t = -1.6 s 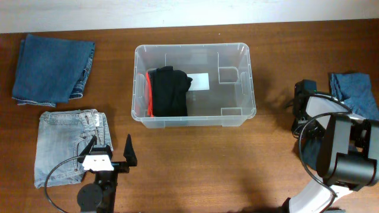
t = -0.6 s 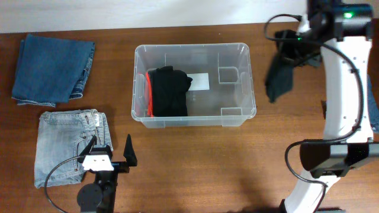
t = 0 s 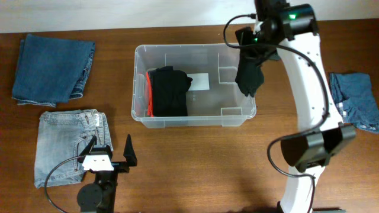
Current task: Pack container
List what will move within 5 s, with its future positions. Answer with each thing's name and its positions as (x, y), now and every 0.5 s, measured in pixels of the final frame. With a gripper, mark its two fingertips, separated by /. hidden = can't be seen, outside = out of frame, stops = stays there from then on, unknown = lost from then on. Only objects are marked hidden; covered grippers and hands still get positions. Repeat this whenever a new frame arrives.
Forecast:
plain black folded garment: (249, 73) (242, 82) (235, 91) (228, 94) (221, 94) (214, 95) (211, 95) stops
robot's right gripper: (249, 55)/(249, 55) (242, 59)/(242, 59) (230, 78)/(230, 78) (221, 81)/(222, 81) (213, 83)/(214, 83) (199, 88)/(204, 88) (201, 85)/(207, 85) (229, 92)/(229, 92) (229, 77)/(229, 77) (219, 106)/(219, 106) (224, 102)/(224, 102)

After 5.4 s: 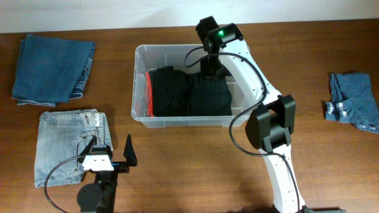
small blue garment with plaid trim: (353, 101) (353, 101) (353, 101) (353, 101) (353, 101) (353, 101) (353, 101) (351, 101) (349, 101) (346, 101) (334, 98)
robot's right gripper: (216, 77)/(216, 77) (216, 75)/(216, 75) (224, 81)/(224, 81) (229, 56)/(233, 56) (302, 42)/(332, 58) (368, 88)/outside (369, 96)/outside (357, 103)/outside (357, 114)/(366, 119) (337, 115)/(340, 117) (323, 74)/(331, 87)

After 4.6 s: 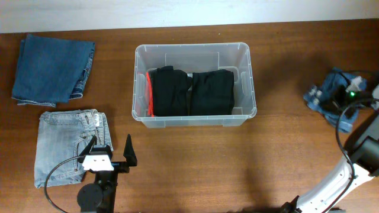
small blue garment with plaid trim: (335, 99) (333, 97) (331, 95) (330, 95) (330, 95) (330, 95) (330, 95) (328, 95) (326, 92) (320, 71) (260, 57)
robot's right gripper: (323, 104)/(325, 106) (335, 72)/(346, 86) (346, 100)/(364, 117) (342, 98)/(358, 115) (342, 98)/(358, 114) (340, 98)/(356, 113) (335, 94)/(351, 109) (337, 99)/(347, 107) (339, 106)/(339, 106) (332, 63)/(332, 63) (263, 42)/(263, 42)

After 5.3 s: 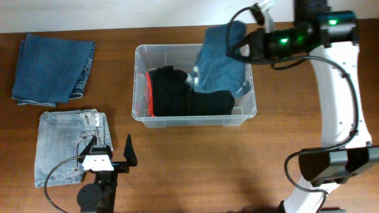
small blue garment with plaid trim: (220, 61) (209, 64) (204, 81) (211, 86) (213, 87) (213, 88) (213, 90) stops
robot's right gripper: (223, 52)/(223, 52) (204, 58)/(204, 58) (202, 73)/(202, 73) (226, 79)/(228, 79) (223, 73)/(234, 73) (215, 88)/(215, 88) (215, 91)/(215, 91) (218, 69)/(219, 69) (226, 89)/(226, 89) (209, 72)/(209, 72) (208, 98)/(208, 98)

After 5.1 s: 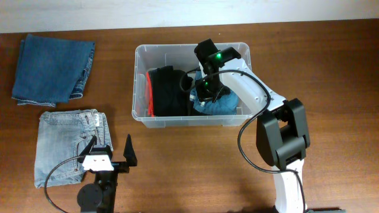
robot's right gripper: (208, 98)/(208, 98) (218, 84)/(218, 84) (232, 96)/(232, 96) (224, 88)/(224, 88) (210, 90)/(210, 90) (211, 97)/(211, 97) (228, 64)/(251, 65) (308, 79)/(344, 94) (340, 101)/(372, 126) stops

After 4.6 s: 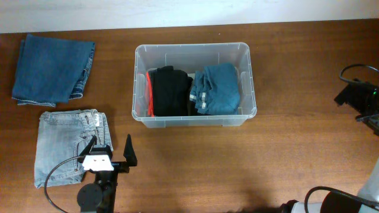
light blue folded jeans: (72, 146) (72, 146) (72, 146) (72, 146) (72, 146) (72, 146) (72, 146) (72, 146) (72, 146) (72, 146) (80, 141)
robot's left gripper: (96, 137)/(127, 136) (95, 137)/(127, 136) (99, 131)/(133, 136) (52, 144)/(94, 135) (50, 131)/(92, 120) (36, 132)/(66, 108) (27, 165)/(44, 134) (47, 176)/(62, 147) (57, 159)/(57, 159) (61, 159)/(61, 159) (69, 158)/(69, 158)

